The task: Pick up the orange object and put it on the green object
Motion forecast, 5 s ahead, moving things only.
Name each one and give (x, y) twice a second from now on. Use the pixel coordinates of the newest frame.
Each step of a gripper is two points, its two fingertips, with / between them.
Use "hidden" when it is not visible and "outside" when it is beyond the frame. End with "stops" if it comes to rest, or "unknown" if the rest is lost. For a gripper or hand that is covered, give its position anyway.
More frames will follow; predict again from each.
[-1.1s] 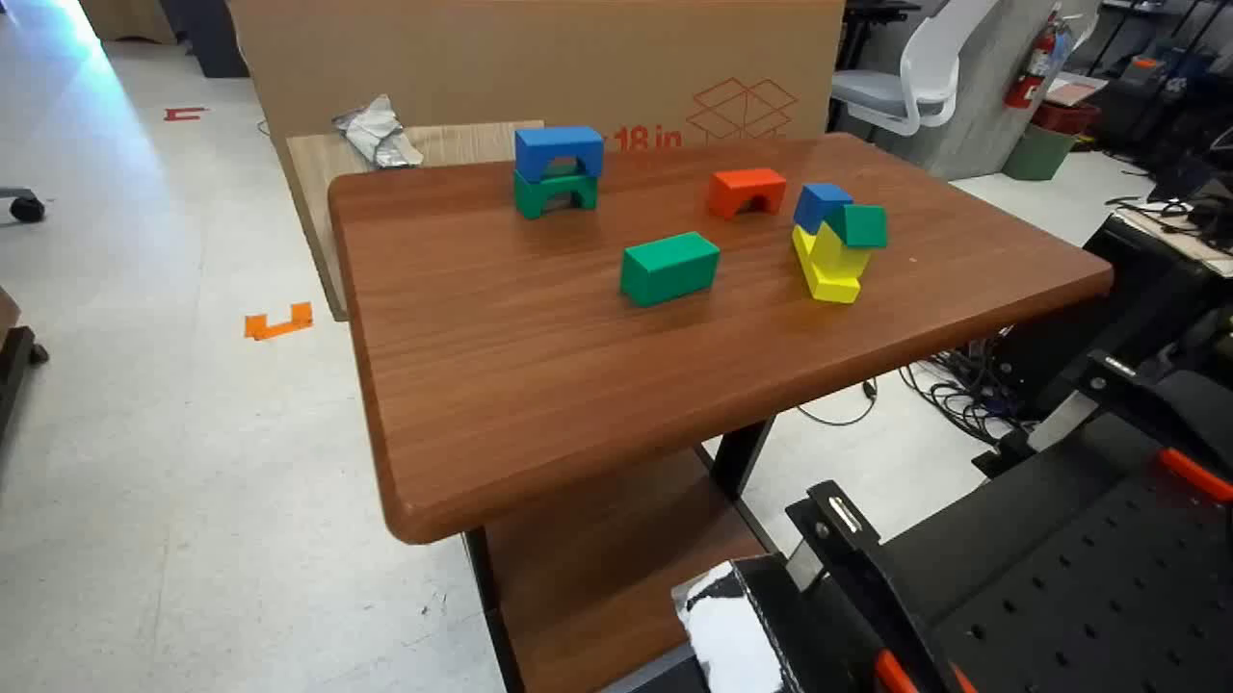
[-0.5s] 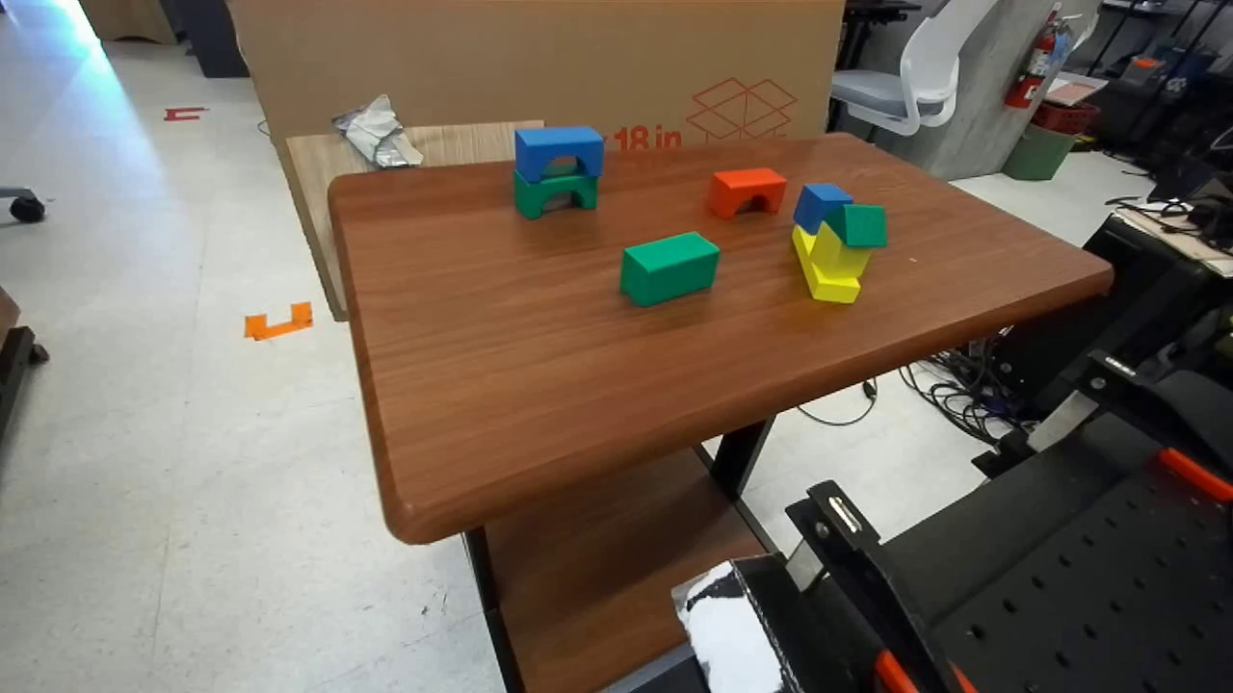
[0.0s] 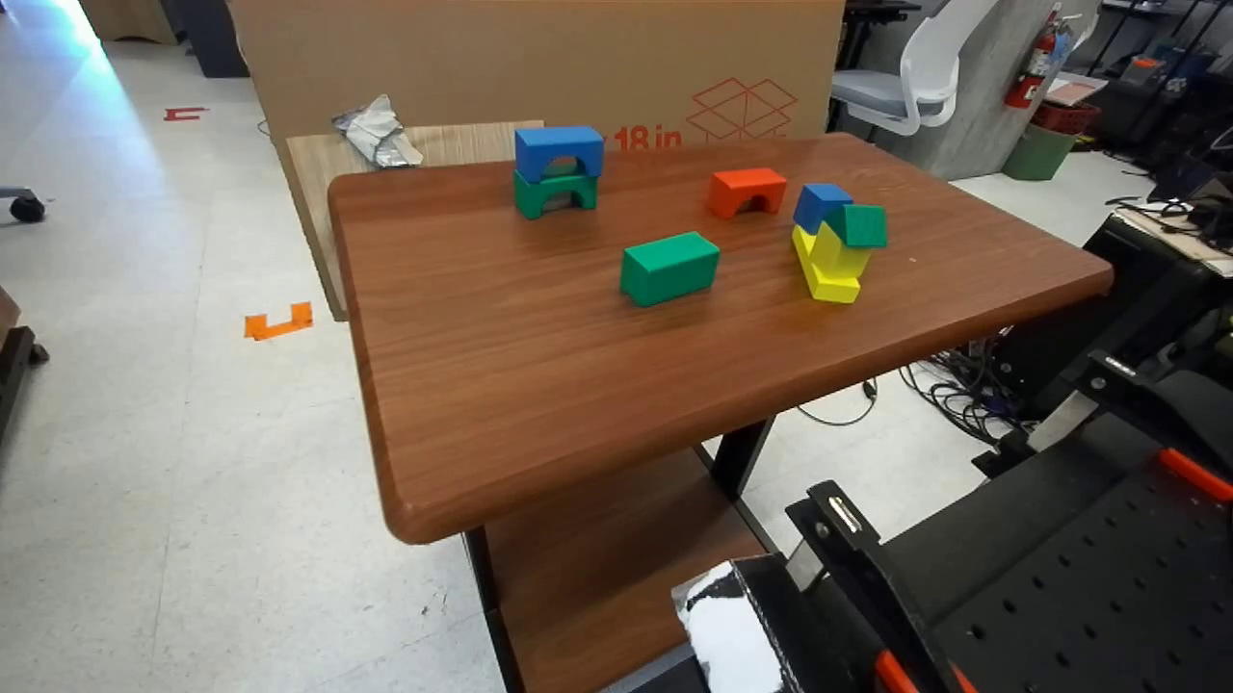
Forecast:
orange arch block: (746, 193) (746, 193) (746, 193) (746, 193) (746, 193) (746, 193) (746, 193) (744, 191) (747, 157) (742, 122) (720, 150)
black two-finger gripper: outside outside outside outside (738, 60)/(842, 65) (724, 113)/(825, 115) (707, 160)/(801, 158) (707, 194)/(776, 183) (705, 161)/(776, 149) (693, 129)/(776, 114) (665, 157)/(756, 139)

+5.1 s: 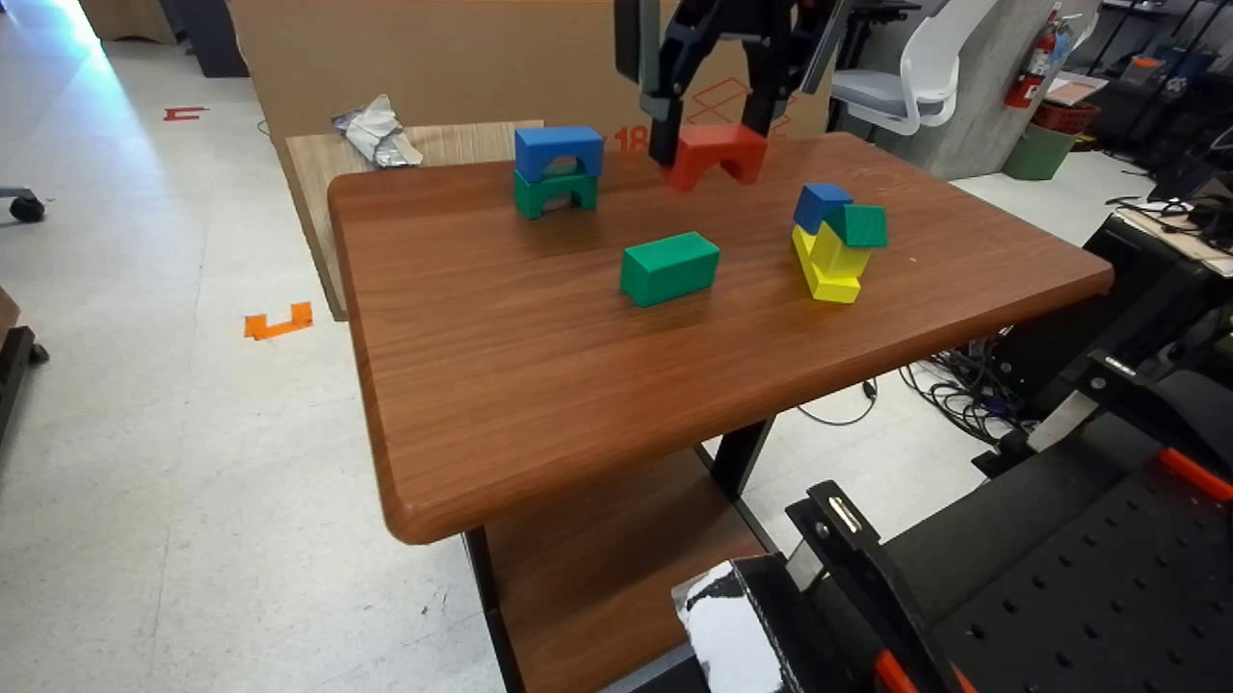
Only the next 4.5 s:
orange arch block: (717, 154) (706, 180) (698, 204) (701, 218) (703, 221) (688, 225) (677, 224) stops
black two-finger gripper: (661, 162)/(753, 142) (650, 189)/(741, 167) (643, 215)/(733, 189) (648, 231)/(735, 201) (651, 236)/(736, 204) (637, 240)/(722, 206) (616, 238)/(722, 207) (614, 230)/(737, 204) (638, 209)/(767, 190) (686, 171)/(815, 164)

